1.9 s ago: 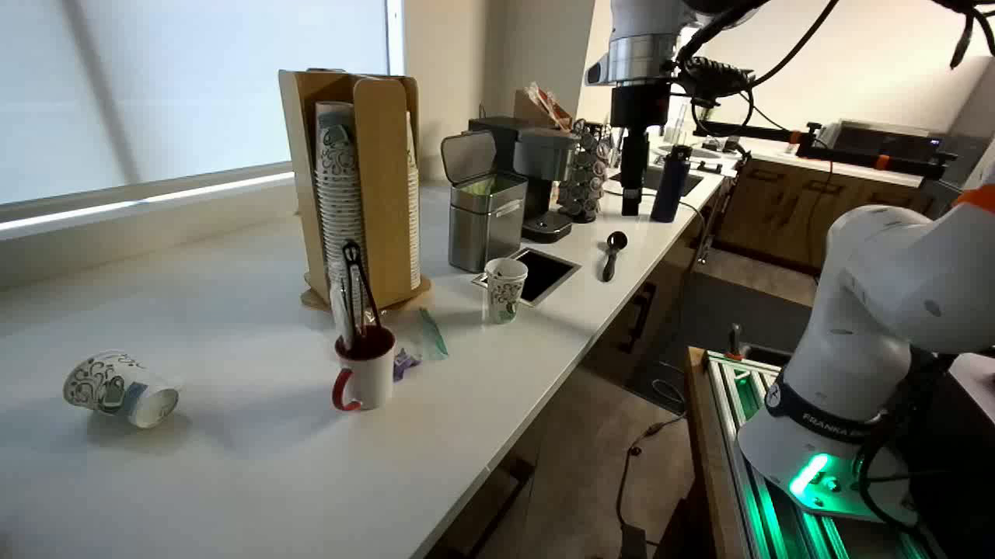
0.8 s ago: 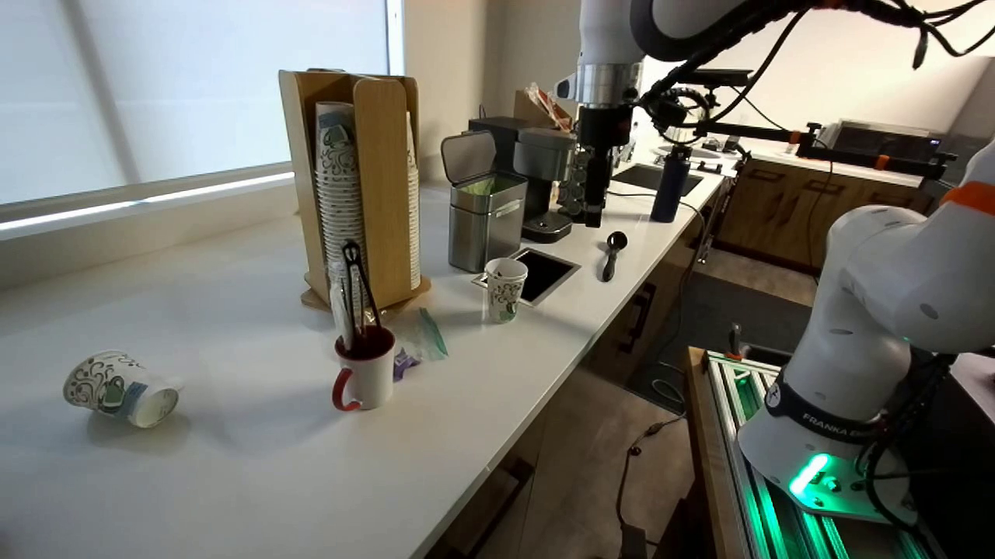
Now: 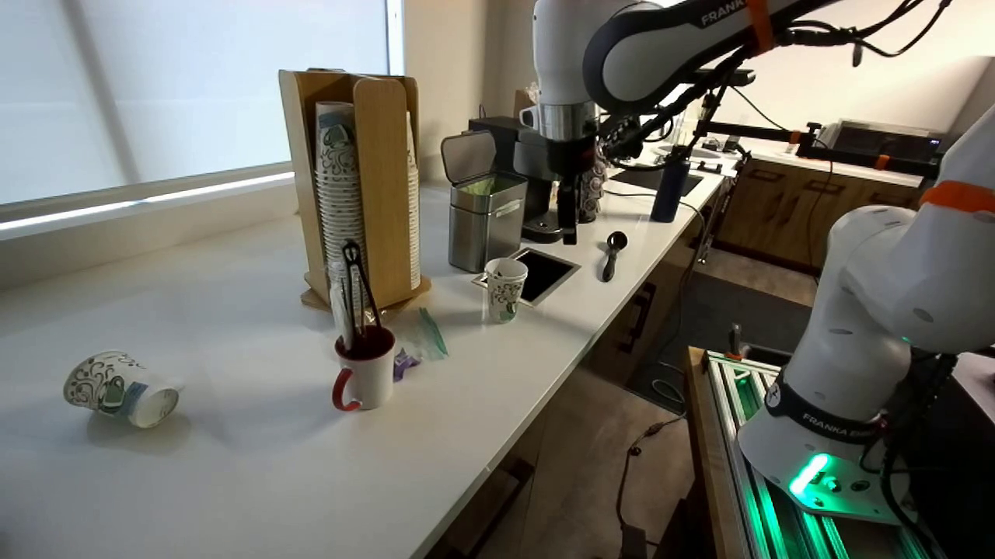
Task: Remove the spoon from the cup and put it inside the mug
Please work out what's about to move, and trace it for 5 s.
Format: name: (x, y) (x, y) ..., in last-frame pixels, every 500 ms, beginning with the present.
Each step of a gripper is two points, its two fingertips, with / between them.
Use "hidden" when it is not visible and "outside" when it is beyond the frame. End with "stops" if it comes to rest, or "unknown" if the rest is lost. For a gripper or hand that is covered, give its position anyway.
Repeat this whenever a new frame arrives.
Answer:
gripper: (575, 216)/(571, 242) (546, 220)/(532, 248) (539, 231)/(525, 260) (515, 232)/(497, 260) (509, 239)/(491, 267) (506, 246)/(489, 276) (506, 246)/(488, 275) (506, 247)/(489, 277) (507, 253)/(492, 280) (512, 262)/(503, 279) (511, 262)/(502, 280)

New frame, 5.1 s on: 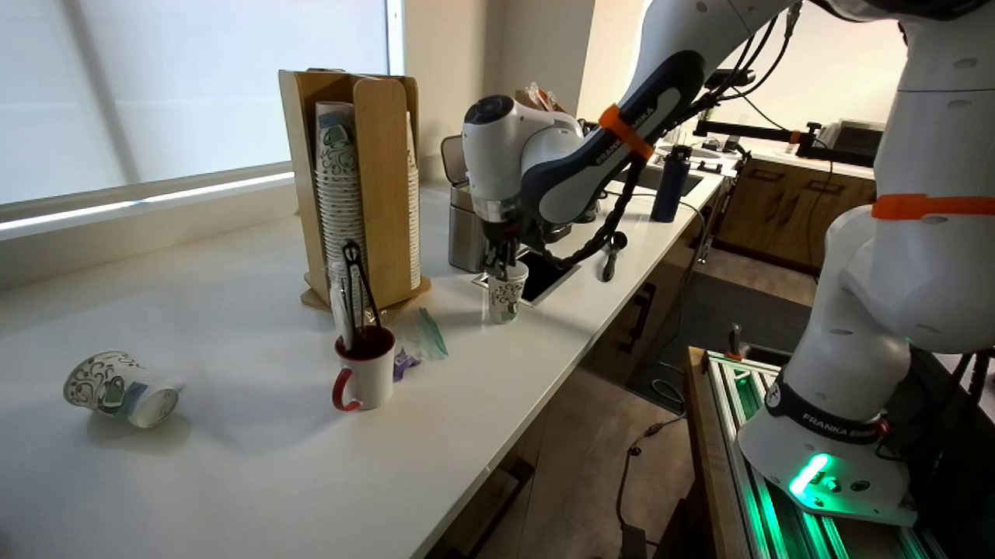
black plastic spoon: (502, 290) (502, 289) (498, 290) (494, 290) (492, 279) (486, 249) (469, 252) (461, 267) (459, 275) (446, 279) (422, 294)
gripper: (510, 264)/(502, 278) (506, 268)/(504, 271) (501, 266)/(500, 268) (496, 266)/(496, 268) (495, 258)/(494, 259) (495, 224)/(494, 226) (487, 221)/(487, 222) (477, 239)/(478, 240) (477, 240)/(478, 242) (466, 242)/(467, 244) (439, 258)/(441, 260)

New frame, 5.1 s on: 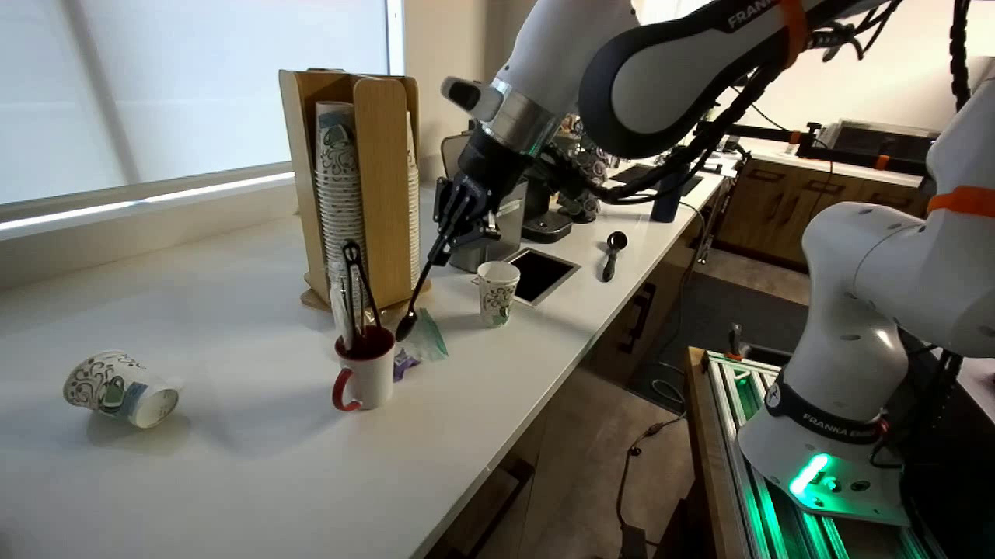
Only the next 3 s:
black plastic spoon: (418, 297) (389, 310) (360, 323) (360, 337) (364, 350) stops
gripper: (435, 261)/(437, 263) (394, 269)/(396, 271) (365, 285)/(366, 287) (375, 292)/(376, 294) (379, 296)/(389, 309) (365, 231)/(390, 270) (446, 169)/(456, 208)

